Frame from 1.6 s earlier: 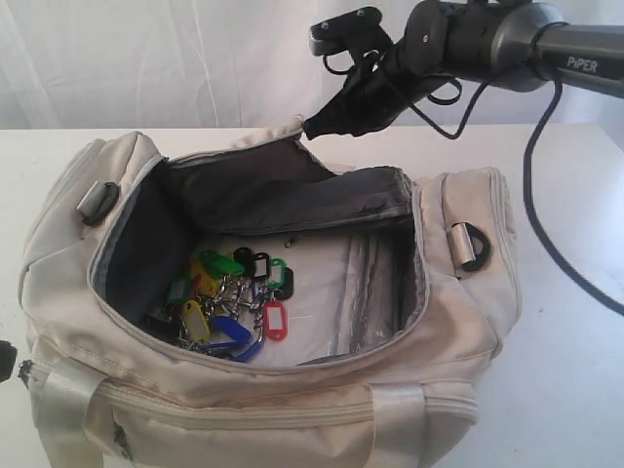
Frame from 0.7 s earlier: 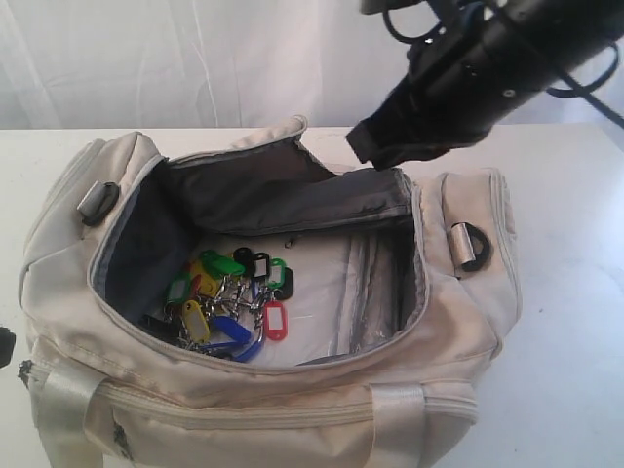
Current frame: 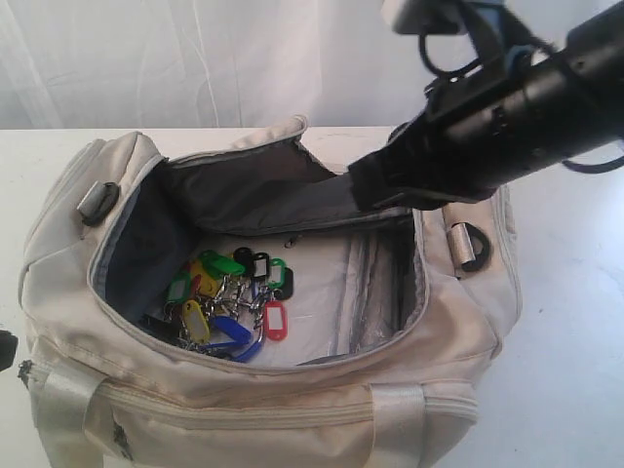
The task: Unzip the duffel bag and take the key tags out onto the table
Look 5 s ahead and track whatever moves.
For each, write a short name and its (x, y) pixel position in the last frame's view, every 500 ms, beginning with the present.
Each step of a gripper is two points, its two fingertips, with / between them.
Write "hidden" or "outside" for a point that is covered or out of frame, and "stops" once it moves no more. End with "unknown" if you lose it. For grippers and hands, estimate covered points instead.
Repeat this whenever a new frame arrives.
bunch of colorful key tags: (224, 303) (224, 304) (224, 305) (237, 298) (267, 279) (304, 232) (346, 168) (434, 156) (560, 205) (606, 284) (575, 336)
robot's right gripper: (356, 198)/(356, 198) (265, 281)/(286, 264) (239, 326)/(295, 299) (266, 309)/(277, 303) (297, 240)/(308, 232) (298, 176)/(310, 168) (318, 91)/(333, 82) (437, 14)/(456, 3) (599, 49)/(621, 39) outside (542, 281)/(558, 277)

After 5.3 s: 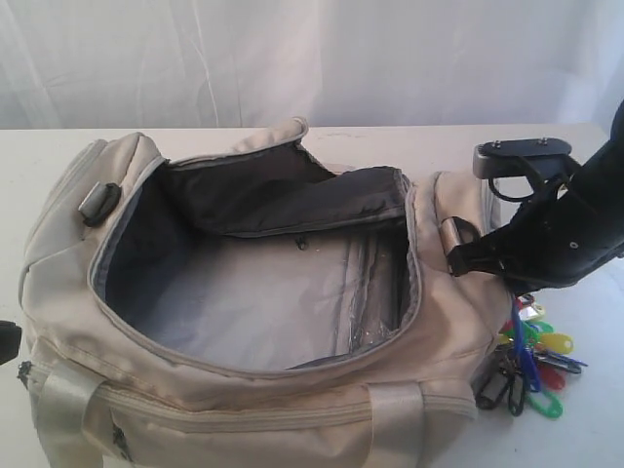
robot's left gripper: (11, 336)/(15, 338) (11, 336)/(15, 338) (11, 336)/(15, 337) (6, 328)/(10, 330) (6, 328)/(10, 330) outside outside outside outside outside outside
robot's right gripper: (486, 292)/(500, 291) (456, 300)/(509, 297) (574, 213)/(575, 212) outside stops

